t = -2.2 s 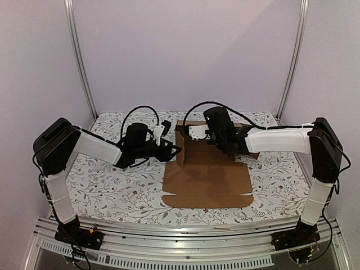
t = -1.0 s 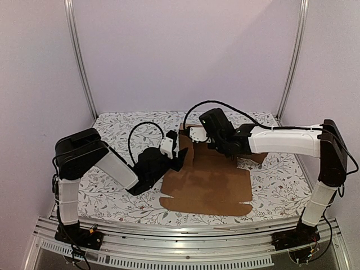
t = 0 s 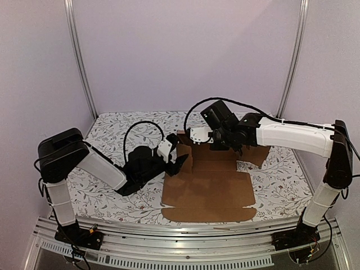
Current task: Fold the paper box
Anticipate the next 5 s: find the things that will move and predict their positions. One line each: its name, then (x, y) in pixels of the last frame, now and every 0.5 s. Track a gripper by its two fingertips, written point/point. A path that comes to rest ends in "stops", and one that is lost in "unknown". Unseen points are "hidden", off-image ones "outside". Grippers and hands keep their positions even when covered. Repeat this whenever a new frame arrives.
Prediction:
robot's left gripper: (176, 146)/(187, 155) (169, 151)/(181, 160) (164, 149)/(173, 157) (145, 143)/(156, 152) (142, 140)/(153, 144) (165, 146)/(173, 153) (173, 147)/(180, 155) (178, 147)/(185, 157) (179, 145)/(188, 154) (179, 140)/(184, 144) (177, 140)/(179, 141)
robot's right gripper: (212, 134)/(212, 134) (209, 133)/(209, 133) (209, 133)/(209, 133) (209, 134)/(209, 134) (209, 134)/(209, 134) (208, 134)/(208, 134) (210, 135)/(210, 135) (212, 136)/(212, 136) (212, 136)/(212, 136) (213, 137)/(213, 137) (211, 147)/(210, 136)

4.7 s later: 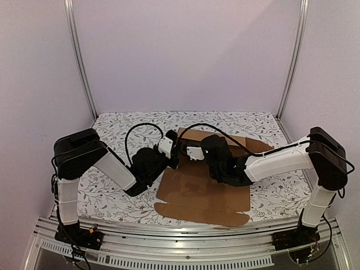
brown cardboard box: (209, 177) (204, 178) (204, 181) (206, 185) (206, 185) (206, 186) (206, 188) (206, 189) (208, 189) (210, 190) (209, 195)
robot's left gripper: (178, 141)/(181, 143) (176, 137)/(179, 138) (181, 138)/(183, 139) (186, 140)/(190, 143) (190, 142)/(195, 146) (191, 144)/(193, 145) (187, 147)/(191, 148) (187, 150)/(191, 152) (185, 153)/(187, 153) (185, 153)/(190, 154) (185, 158)/(194, 162)
robot's right gripper: (212, 139)/(212, 137) (210, 148)/(209, 131) (213, 134)/(218, 120) (208, 153)/(213, 146) (211, 149)/(216, 145) (210, 149)/(214, 147) (208, 150)/(211, 149) (207, 150)/(209, 151) (205, 147)/(206, 149) (204, 147)/(205, 150) (203, 150)/(205, 153)

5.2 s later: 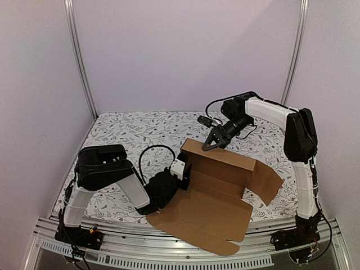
robot's left gripper: (183, 161)/(191, 165) (187, 159)/(188, 159) (187, 155)/(188, 155) (180, 156)/(187, 159) (172, 158)/(185, 163) (170, 158)/(182, 164) (180, 142)/(186, 144) (179, 146)/(186, 149) (182, 147)/(187, 150) (182, 150)/(184, 151) (184, 145)/(185, 145)

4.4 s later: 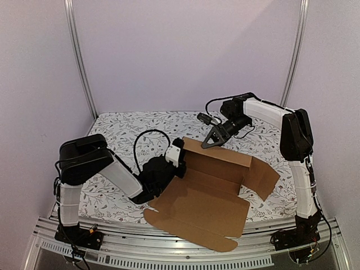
brown cardboard box: (206, 193) (206, 191) (207, 189) (207, 189) (207, 189) (197, 189) (191, 189) (191, 189) (191, 189) (197, 185) (190, 171)
robot's left gripper: (182, 150)/(184, 151) (184, 145)/(185, 146) (178, 151)/(187, 156) (173, 133)/(187, 143) (201, 118)/(213, 129) (186, 127)/(196, 135) (163, 129)/(173, 140) (189, 147)/(191, 162) (200, 146)/(201, 157) (208, 147)/(209, 147) (187, 131)/(187, 132)
robot's right gripper: (203, 147)/(203, 150) (202, 146)/(201, 148) (213, 135)/(214, 137) (255, 129)/(260, 130) (275, 170)/(284, 168) (256, 175)/(262, 168) (224, 151)/(231, 145) (241, 147)/(249, 141) (251, 146)/(259, 140) (255, 150)/(263, 144) (253, 147)/(259, 142)

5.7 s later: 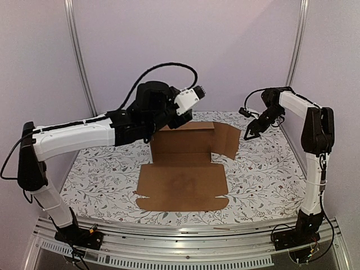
brown cardboard box: (186, 167) (184, 167) (181, 170) (180, 170) (182, 169) (186, 164) (186, 158) (179, 150) (173, 150) (176, 153) (184, 161)
robot's left gripper: (178, 93)/(189, 110) (146, 112)/(158, 118) (150, 125)/(161, 127) (151, 125)/(161, 127) (151, 126)/(161, 127) (152, 127)/(161, 127) (153, 125)/(162, 126) (148, 94)/(155, 91) (142, 103)/(149, 100) (155, 131)/(161, 129) (162, 144)/(168, 142)
robot's right gripper: (245, 139)/(251, 134) (227, 146)/(230, 138) (222, 153)/(224, 145) (215, 154)/(220, 146) (205, 145)/(215, 135) (207, 133)/(213, 129) (208, 126)/(211, 124) (203, 124)/(207, 121) (202, 125)/(207, 122) (223, 119)/(228, 115) (211, 127)/(216, 121)

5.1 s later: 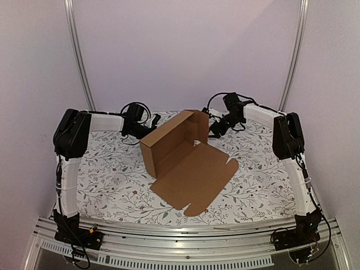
brown cardboard box: (185, 163) (184, 168) (190, 169) (192, 172) (192, 176) (190, 183) (188, 187) (187, 189) (187, 189) (187, 190) (200, 184)
robot's left gripper: (162, 142)/(168, 141) (169, 142)/(174, 141) (170, 142)/(175, 141) (176, 144)/(181, 143) (175, 148)/(180, 146) (177, 154)/(183, 153) (168, 142)/(175, 142) (158, 143)/(165, 143) (163, 152)/(171, 153) (166, 153)/(173, 155) (170, 154)/(176, 154)
robot's right gripper: (207, 136)/(212, 130) (199, 134)/(204, 127) (209, 144)/(212, 136) (225, 110)/(230, 103) (210, 149)/(213, 141) (205, 138)/(208, 129) (213, 147)/(216, 138) (211, 149)/(213, 139) (207, 158)/(208, 147) (196, 158)/(201, 147) (194, 153)/(199, 143)

